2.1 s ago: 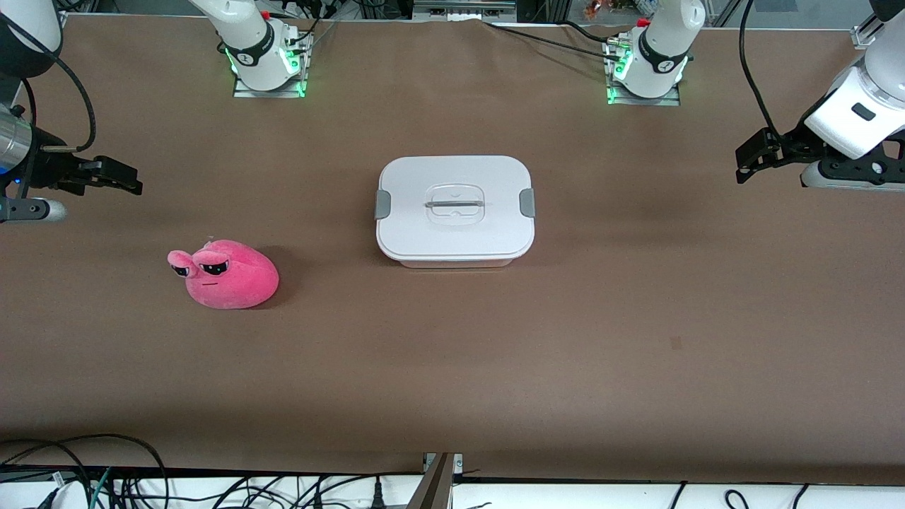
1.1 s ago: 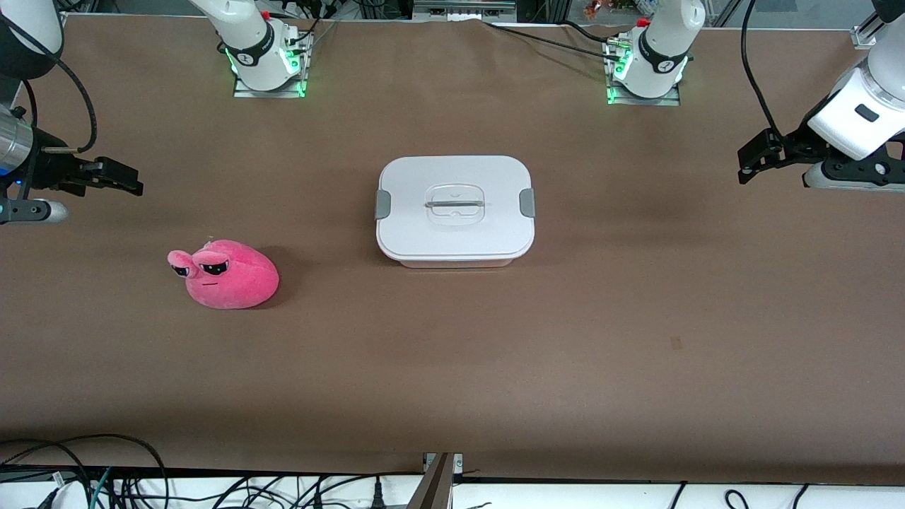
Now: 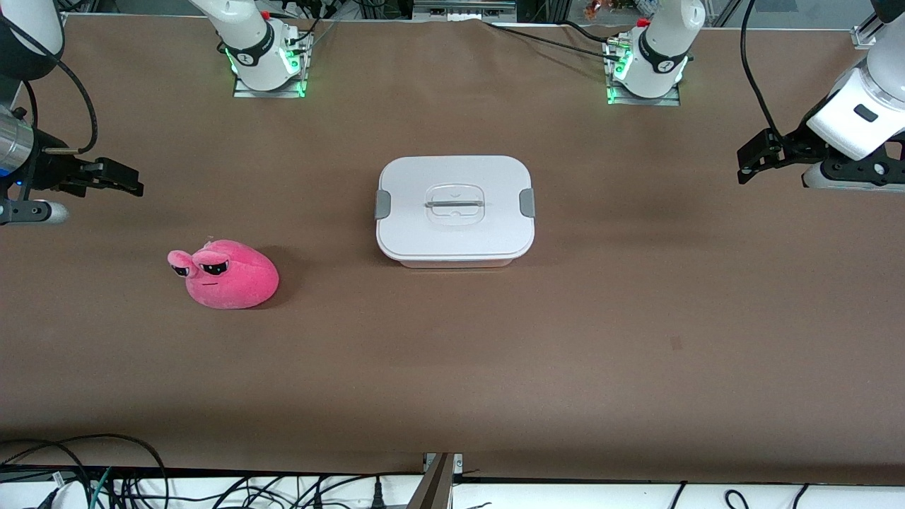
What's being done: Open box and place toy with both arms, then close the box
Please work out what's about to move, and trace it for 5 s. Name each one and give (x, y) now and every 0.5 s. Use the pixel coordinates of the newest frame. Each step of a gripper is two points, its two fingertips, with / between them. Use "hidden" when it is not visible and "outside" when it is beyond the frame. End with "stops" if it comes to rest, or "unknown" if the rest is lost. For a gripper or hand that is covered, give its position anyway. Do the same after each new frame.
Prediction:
robot's left gripper: (741, 179)/(800, 182) (741, 179)/(800, 182) (734, 186)/(792, 189) (685, 187)/(740, 197) (599, 158)/(649, 179) (525, 160)/(554, 198) (451, 162)/(465, 200) (453, 174)/(464, 212) (455, 198)/(459, 216) (454, 202)/(454, 205) (454, 180)/(454, 183)
robot's right gripper: (86, 191)/(139, 191) (87, 193)/(140, 192) (88, 194)/(141, 193) (88, 194)/(141, 194) (94, 199)/(146, 199) (100, 206)/(151, 206) (120, 219)/(167, 219) (151, 240)/(196, 238) (175, 251)/(217, 249) (179, 248)/(221, 245) (171, 237)/(214, 235)

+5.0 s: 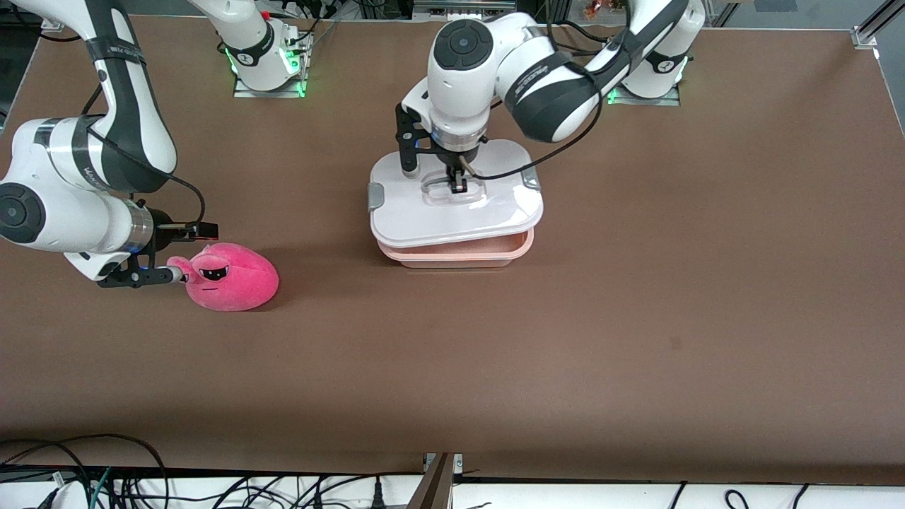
white box lid with grey latches: (455, 194) (545, 236) (659, 279) (678, 288) stops
pink plush toy: (226, 277) (226, 277) (228, 280) (229, 284) (232, 284) (258, 256) (308, 225) (342, 197) (346, 193) (366, 185) (388, 187)
robot's left gripper: (455, 180)/(455, 183) (545, 226)/(546, 229) (662, 272)/(662, 276) (685, 285)/(685, 288) (677, 287)/(677, 291) stops
robot's right gripper: (171, 237)/(214, 235) (184, 251)/(225, 248) (187, 263)/(223, 260) (205, 273)/(210, 273) (210, 274)/(212, 274) (235, 244)/(237, 244) (294, 206)/(296, 205) (330, 175)/(332, 173) (344, 168)/(345, 167) (377, 163)/(378, 161) (413, 169)/(417, 164)

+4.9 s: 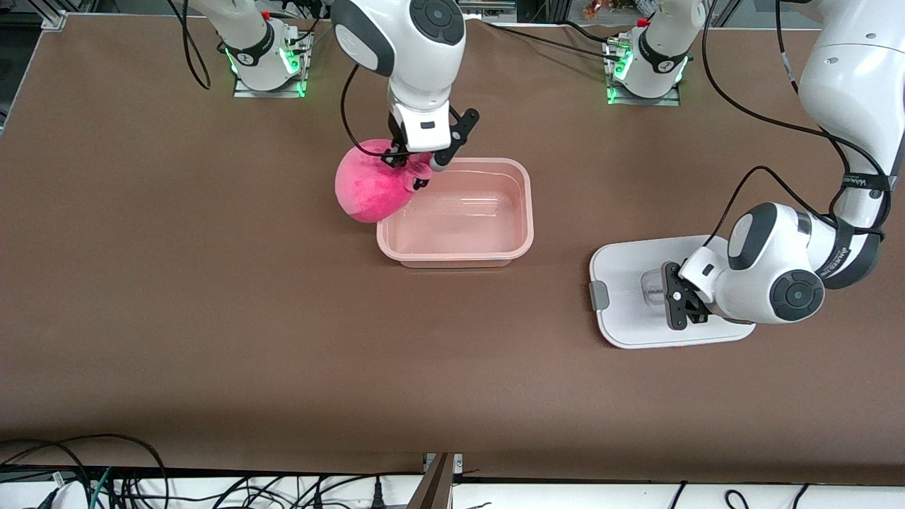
white box lid with grey latches: (673, 291) (673, 291) (653, 278) (594, 239) (534, 199) (465, 177) (452, 193) (456, 203) stops
pink plush toy: (379, 181) (413, 202) (436, 216) (436, 216) (436, 216) (436, 216) (436, 216) hidden hidden hidden hidden
robot's left gripper: (675, 289)/(676, 292) (675, 288)/(676, 292) (674, 289)/(674, 292) (650, 259)/(650, 263) (553, 201)/(553, 204) (462, 167)/(462, 170) (452, 183)/(452, 187) (464, 198)/(464, 202) (464, 196)/(464, 204) (504, 177)/(514, 217) (576, 184)/(611, 223)
robot's right gripper: (401, 162)/(402, 161) (426, 165)/(445, 144) (392, 156)/(426, 127) (239, 226)/(292, 207) (137, 242)/(194, 236) (89, 225)/(147, 226) (48, 196)/(105, 202) (36, 184)/(93, 188) (47, 185)/(103, 189) (58, 195)/(112, 198) (59, 195)/(113, 198)

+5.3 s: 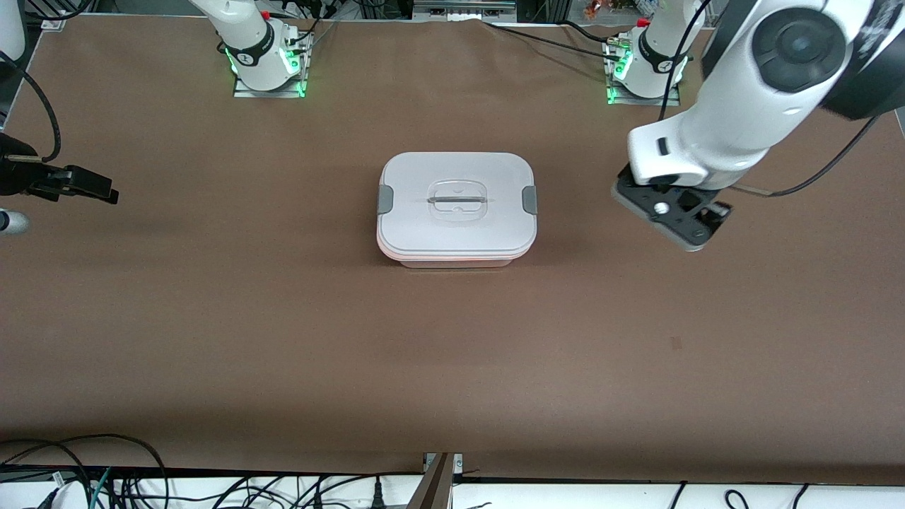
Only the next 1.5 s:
robot's left gripper: (629, 198)/(675, 231) (701, 178)/(761, 192) (709, 175)/(769, 186) (719, 181)/(779, 190)

